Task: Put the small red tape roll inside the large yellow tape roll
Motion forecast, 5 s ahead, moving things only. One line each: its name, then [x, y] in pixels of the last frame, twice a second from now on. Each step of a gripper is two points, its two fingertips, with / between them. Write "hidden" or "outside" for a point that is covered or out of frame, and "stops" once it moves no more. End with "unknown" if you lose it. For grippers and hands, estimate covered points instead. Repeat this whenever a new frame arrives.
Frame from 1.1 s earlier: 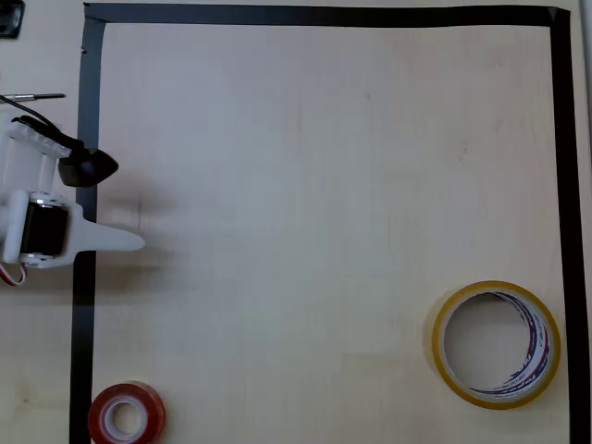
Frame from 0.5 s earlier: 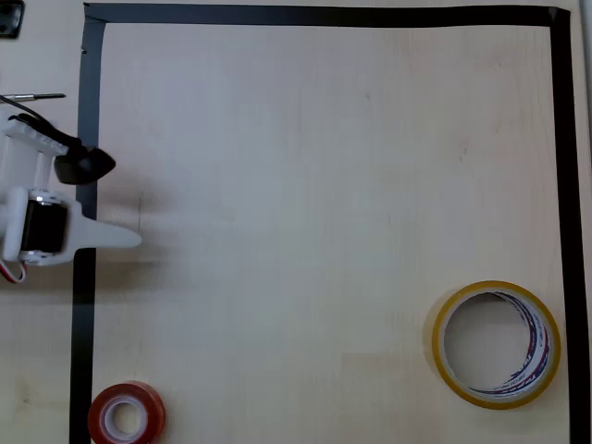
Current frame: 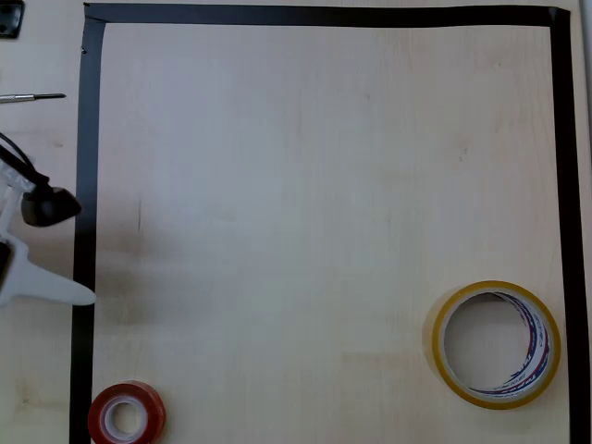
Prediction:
small red tape roll: [127, 415] [127, 415] [127, 415] [127, 415] [127, 415] [127, 415] [127, 414] [126, 411] [127, 396] [129, 377] [180, 331]
gripper: [96, 298]/[96, 298] [102, 307]/[102, 307] [80, 352]/[80, 352] [78, 390]/[78, 390] [103, 399]/[121, 400] [90, 409]/[112, 414] [84, 405]/[109, 410] [88, 403]/[114, 409] [91, 402]/[102, 404] [99, 380]/[110, 380] [148, 335]/[160, 334]

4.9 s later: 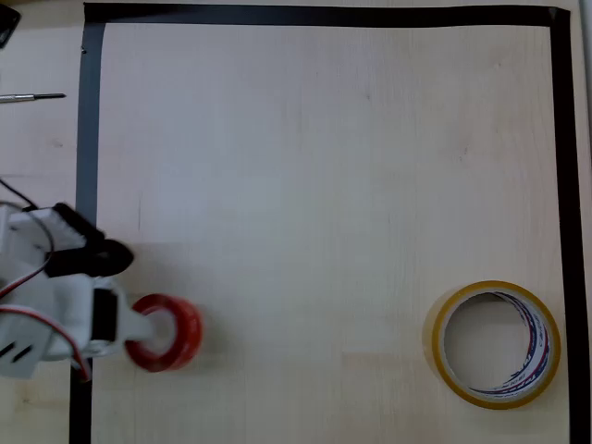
small red tape roll: [164, 333] [246, 321] [303, 312] [351, 304] [391, 303] [432, 314] [451, 326] [470, 338] [482, 345] [494, 350] [494, 350]
gripper: [133, 339]/[144, 337] [217, 327]/[228, 325] [274, 318]/[285, 315] [321, 312]/[333, 309] [354, 307]/[365, 305] [402, 314]/[414, 313] [431, 325]/[443, 325] [441, 339]/[452, 338] [457, 347]/[468, 348] [453, 344]/[479, 347] [365, 324]/[386, 327]

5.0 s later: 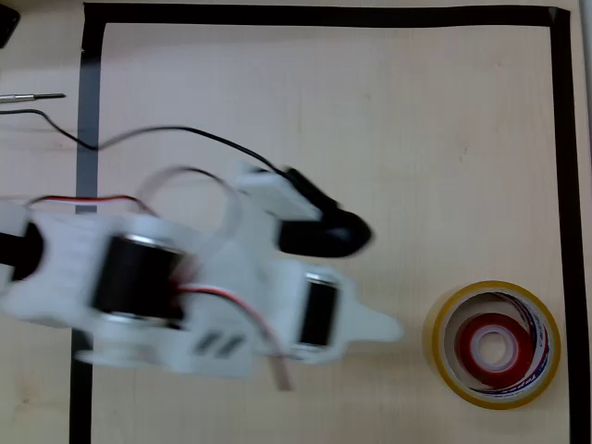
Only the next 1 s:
gripper: [365, 324]/[386, 327] [245, 280]/[245, 280] [145, 263]/[145, 263]

